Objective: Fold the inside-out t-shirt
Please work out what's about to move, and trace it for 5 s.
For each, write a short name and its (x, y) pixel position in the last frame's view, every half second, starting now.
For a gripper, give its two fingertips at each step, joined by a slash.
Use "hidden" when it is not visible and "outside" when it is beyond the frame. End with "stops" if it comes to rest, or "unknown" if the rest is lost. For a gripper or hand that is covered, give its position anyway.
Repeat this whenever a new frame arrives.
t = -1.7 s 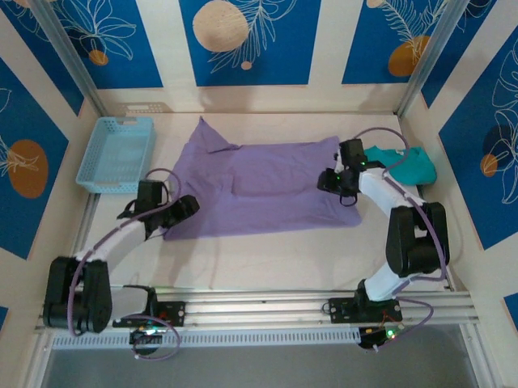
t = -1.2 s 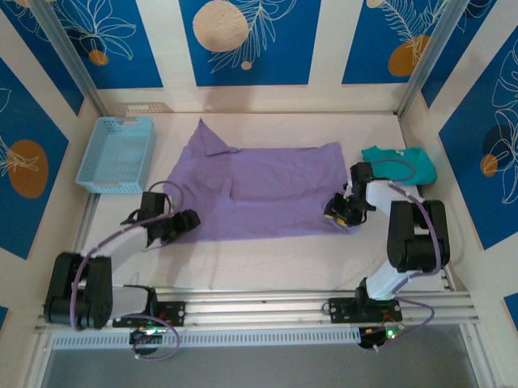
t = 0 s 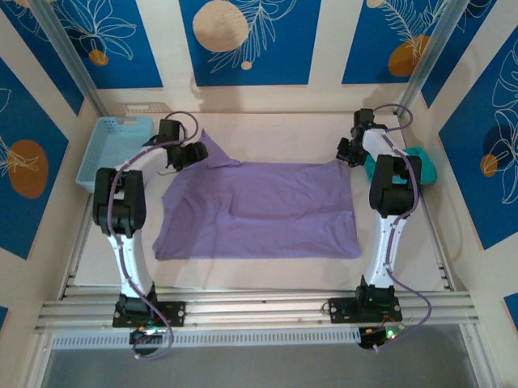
purple t-shirt: (254, 206) (254, 206) (254, 206) (254, 206) (254, 207) (256, 216) (256, 222) stops
robot's left gripper: (189, 162)/(204, 155) (197, 136)/(209, 131) (203, 136)/(206, 135) (202, 132)/(202, 132) (191, 136)/(191, 136) (168, 168)/(168, 168) (171, 202)/(171, 202) (177, 217)/(177, 217) stops
robot's right gripper: (340, 158)/(344, 160) (340, 162)/(341, 162) (338, 161)/(339, 161) (338, 160)/(339, 160) (345, 156)/(345, 156) (359, 179)/(359, 179) (357, 204)/(358, 205) (291, 202)/(309, 197) (200, 232)/(217, 211) (191, 224)/(208, 206) (207, 213)/(223, 200)

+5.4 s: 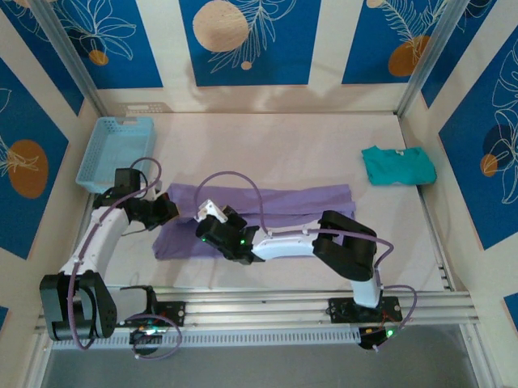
purple t-shirt: (256, 222) (256, 222) (256, 222) (256, 222) (257, 222) (257, 222) (252, 222) (206, 209) (220, 210) (232, 211) (232, 211)
robot's left gripper: (178, 214)/(178, 214) (174, 227)/(181, 222) (158, 213)/(174, 201) (159, 213)/(179, 201) (166, 218)/(187, 210) (188, 215)/(189, 215) (178, 211)/(178, 211) (138, 175)/(138, 175) (201, 185)/(201, 185) (239, 194)/(260, 196) (216, 222)/(238, 222)
robot's right gripper: (220, 214)/(226, 208) (226, 235)/(229, 231) (231, 237)/(239, 225) (228, 231)/(231, 229) (228, 233)/(231, 232) (228, 233)/(232, 232) (236, 224)/(247, 218) (282, 214)/(294, 212) (297, 213)/(308, 212) (293, 213)/(305, 212) (268, 186)/(281, 187)

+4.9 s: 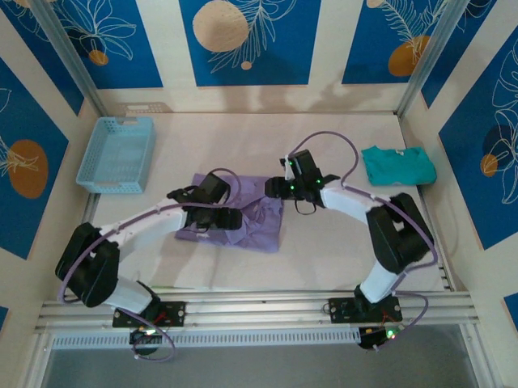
purple t-shirt: (232, 211) (232, 211) (251, 213) (251, 213) (251, 213) (248, 217) (247, 219) (248, 217) (250, 214) (251, 215) (250, 221)
robot's left gripper: (214, 222)/(236, 222) (241, 218)/(244, 218) (268, 234)/(279, 239) (234, 205)/(253, 209) (213, 193)/(231, 190) (216, 245)/(235, 247) (195, 198)/(217, 193) (212, 186)/(227, 182) (222, 185)/(224, 184) (224, 148)/(224, 148) (214, 130)/(214, 130)
robot's right gripper: (268, 189)/(281, 189) (270, 181)/(271, 181) (281, 170)/(288, 171) (278, 205)/(287, 206) (282, 231)/(291, 233) (271, 184)/(280, 185) (278, 171)/(294, 171) (271, 179)/(285, 181) (271, 181)/(273, 181) (278, 140)/(279, 140) (282, 125)/(283, 125)

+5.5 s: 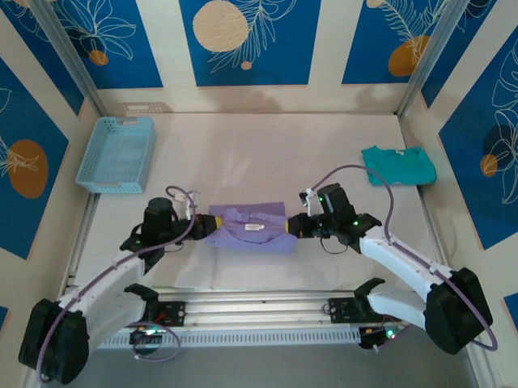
purple t-shirt: (250, 227) (247, 228) (244, 217) (244, 217) (242, 216) (269, 203) (342, 162) (363, 149) (380, 153) (390, 160) (396, 163)
robot's left gripper: (220, 221)/(220, 221) (215, 216)/(216, 216) (206, 204)/(216, 202) (199, 213)/(214, 209) (205, 221)/(211, 219) (190, 208)/(206, 204) (189, 203)/(205, 199) (194, 204)/(210, 199) (196, 203)/(211, 198) (199, 203)/(214, 198) (203, 206)/(217, 200)
robot's right gripper: (287, 226)/(288, 226) (280, 213)/(280, 213) (275, 202)/(283, 202) (273, 213)/(289, 216) (261, 216)/(271, 218) (289, 195)/(290, 195) (350, 148)/(352, 148) (373, 129)/(374, 129) (392, 134)/(394, 134) (420, 146)/(422, 146) (420, 147)/(436, 143)

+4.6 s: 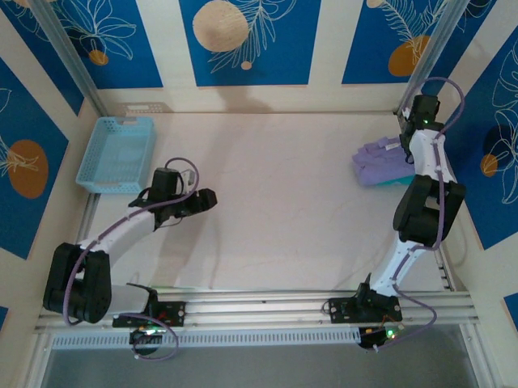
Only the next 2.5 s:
purple t-shirt: (392, 162) (397, 164) (401, 166) stops
robot's left gripper: (200, 205)/(215, 199) (202, 206)/(217, 200) (165, 190)/(192, 184) (144, 200)/(173, 197) (148, 186)/(177, 185) (151, 186)/(179, 186)
robot's right gripper: (422, 145)/(426, 144) (418, 142)/(435, 138) (349, 164)/(382, 164) (334, 198)/(362, 201) (337, 180)/(363, 183) (330, 181)/(356, 182)

